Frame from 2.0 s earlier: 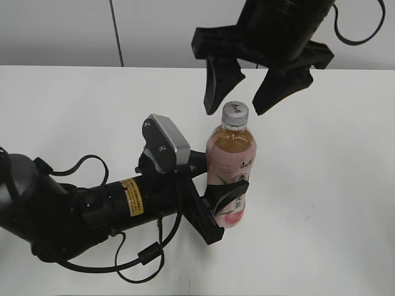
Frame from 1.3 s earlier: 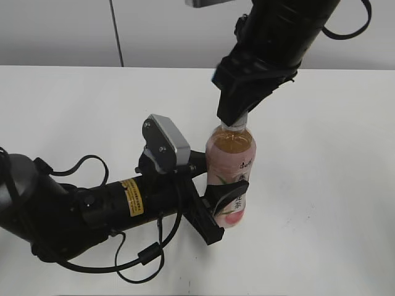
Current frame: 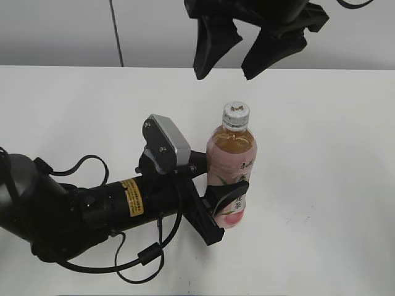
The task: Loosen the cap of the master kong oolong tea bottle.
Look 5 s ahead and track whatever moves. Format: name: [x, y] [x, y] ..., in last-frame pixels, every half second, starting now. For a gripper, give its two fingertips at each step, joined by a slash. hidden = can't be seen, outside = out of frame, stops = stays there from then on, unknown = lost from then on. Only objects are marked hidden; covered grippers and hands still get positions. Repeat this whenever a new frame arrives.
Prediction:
robot's right gripper: [203, 73]/[243, 73] [213, 118]/[251, 115] [228, 122]/[236, 110] [242, 123]/[232, 106] [216, 102]/[226, 72] [206, 71]/[249, 71] [220, 114]/[256, 112] [231, 119]/[241, 108] [242, 122]/[234, 105] [215, 93]/[222, 62] [209, 76]/[249, 72]

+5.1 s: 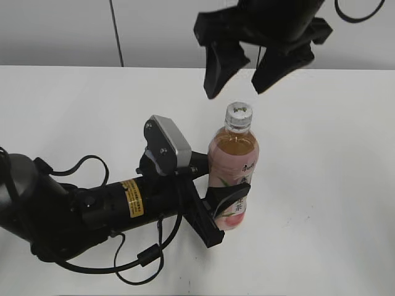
white bottle cap: [239, 115] [239, 115] [238, 114] [238, 112] hidden [342, 143] [333, 197] [327, 227] stops
robot's left gripper: [232, 166]/[245, 185] [232, 166]/[245, 185] [231, 166]/[245, 185] [230, 165]/[244, 183] [232, 166]/[245, 185] [232, 166]/[245, 186] [232, 167]/[245, 186] [231, 164]/[247, 187] [209, 177]/[228, 204] [153, 137]/[175, 160] [61, 92]/[91, 101]
robot's right gripper: [213, 92]/[252, 87] [227, 115]/[250, 111] [235, 121]/[236, 105] [244, 112]/[235, 95] [280, 53]/[294, 42] [345, 173]/[362, 169] [328, 219]/[344, 215] [311, 226]/[342, 218] [311, 214]/[343, 206] [316, 197]/[349, 189] [328, 201]/[363, 192]

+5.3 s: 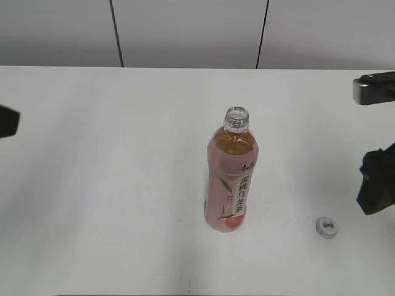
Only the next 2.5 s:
robot's left gripper: outside/[6, 114] outside stops
robot's right gripper: [365, 210]/outside outside outside stops

